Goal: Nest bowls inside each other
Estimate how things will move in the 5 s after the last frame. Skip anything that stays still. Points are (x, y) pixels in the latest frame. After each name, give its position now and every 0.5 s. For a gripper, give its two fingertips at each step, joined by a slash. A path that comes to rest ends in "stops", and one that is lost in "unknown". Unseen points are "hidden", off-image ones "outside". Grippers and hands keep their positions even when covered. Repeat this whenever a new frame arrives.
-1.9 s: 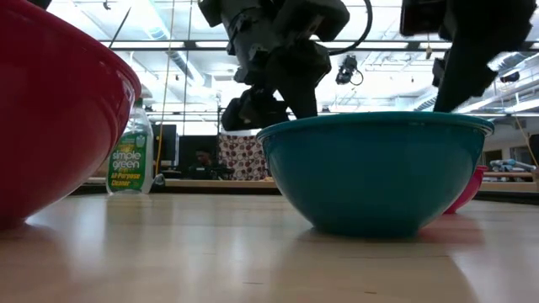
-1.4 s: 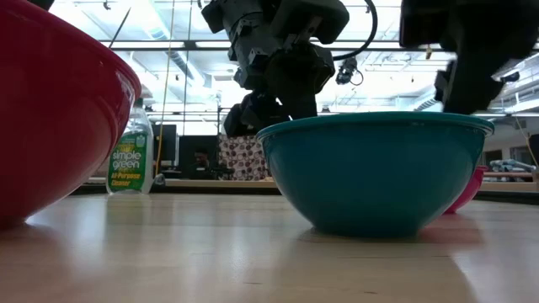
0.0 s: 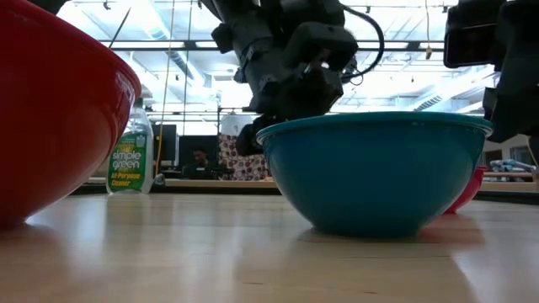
teal bowl: (373, 171) (371, 171) (363, 162) (330, 87) (203, 46) (76, 5) hidden hidden hidden hidden hidden
robot's left gripper: (313, 184)/(328, 171) (313, 183)/(319, 178) (316, 180)/(316, 180) (296, 133)/(296, 133) (240, 66)/(240, 66) (121, 25)/(121, 25) (37, 53)/(37, 53) (11, 130)/(7, 129) (5, 128)/outside (47, 48)/(14, 12) (133, 82)/(126, 60)
robot's right gripper: (501, 108)/(494, 145) (499, 114)/(491, 149) (502, 115)/(494, 149) (470, 69)/(462, 107) (408, 60)/(405, 92) (394, 64)/(391, 94) (385, 62)/(381, 91) (386, 62)/(382, 91) (383, 67)/(381, 96) (389, 117)/(390, 135) (400, 141)/(403, 155)

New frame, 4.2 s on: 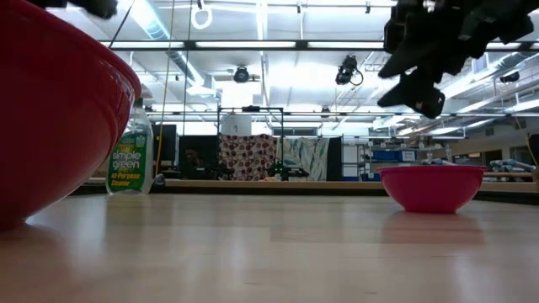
small pink bowl: (432, 188) (432, 188) (432, 188) (432, 188) (432, 188) (432, 188) (430, 187) (404, 163) (319, 88) (215, 39) (122, 18)
robot's left gripper: (12, 101)/outside (85, 63)/(69, 38) (155, 89)/(151, 71) (177, 100)/(177, 85) (180, 94)/(177, 75) (229, 49)/(227, 27) (174, 64)/(166, 43) (164, 66)/(168, 46) (135, 61)/(137, 36) (70, 90)/(70, 69) (66, 58)/(59, 36)
robot's right gripper: (379, 82)/(378, 107) (398, 134)/(399, 148) (399, 144)/(402, 157) (423, 187)/(423, 193) (428, 197)/(429, 200) (428, 197)/(428, 199) (423, 196)/(423, 196) (403, 180)/(403, 180) (318, 124)/(318, 125) (222, 78)/(222, 78) (126, 50)/(127, 51)

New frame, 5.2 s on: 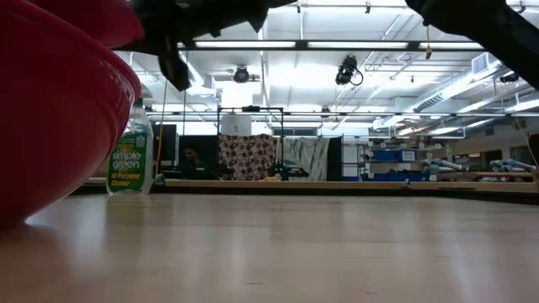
large red bowl: (57, 113) (57, 113) (61, 112) (67, 111) stops
robot's left gripper: (52, 56)/(43, 31) outside (75, 15)/outside outside outside outside/(9, 19) outside outside outside outside outside
robot's right gripper: (95, 40)/(95, 41) (45, 61)/(46, 62) (71, 97)/(72, 98) (83, 106)/(84, 107) (78, 101)/(79, 102) (73, 91)/(74, 92) (58, 72)/(60, 74) (29, 5)/(50, 53) (124, 28)/(133, 59) (157, 18)/(162, 46) (160, 18)/(164, 45)

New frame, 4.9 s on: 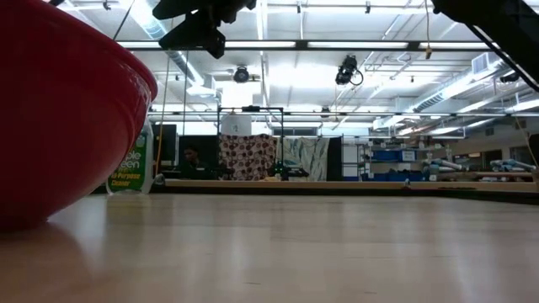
robot's left gripper: outside (36, 86)/(43, 67) (103, 58)/(109, 50) (119, 32)/(124, 26) (117, 39)/(124, 37) (129, 21)/(135, 14) outside (182, 45)/(183, 38) (149, 89)/(151, 81) (145, 131)/(148, 123) (145, 131)/(147, 125)
robot's right gripper: (159, 16)/(163, 43) (180, 11)/(183, 33) (219, 33)/(222, 48) (295, 34)/(295, 51) (356, 47)/(355, 61) (383, 56)/(382, 70) (389, 43)/(386, 58) (392, 58)/(389, 72) (404, 63)/(402, 74) (409, 77)/(407, 89) (409, 77)/(407, 88)

